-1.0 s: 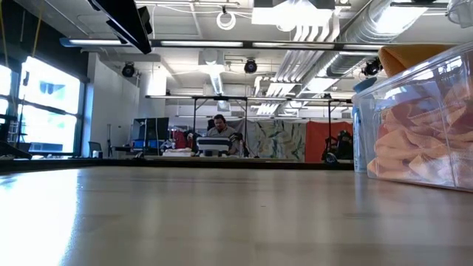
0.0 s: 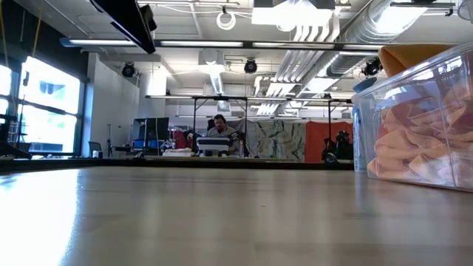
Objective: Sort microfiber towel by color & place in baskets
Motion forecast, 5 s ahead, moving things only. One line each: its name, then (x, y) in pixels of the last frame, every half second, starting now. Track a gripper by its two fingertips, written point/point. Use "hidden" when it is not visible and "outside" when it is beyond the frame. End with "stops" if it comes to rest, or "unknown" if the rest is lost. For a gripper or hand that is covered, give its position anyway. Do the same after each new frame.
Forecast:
robot's left gripper: (152, 53)/(147, 46) (168, 39)/(167, 39) (143, 33)/(143, 33) (119, 34)/(119, 34) (121, 52)/(121, 52) stops
robot's right gripper: outside (323, 50)/(323, 51) (292, 56)/(292, 56) (290, 35)/(290, 35) (310, 34)/(310, 34) (353, 38)/(353, 38) (371, 63)/(371, 63) (370, 79)/(370, 79) stops

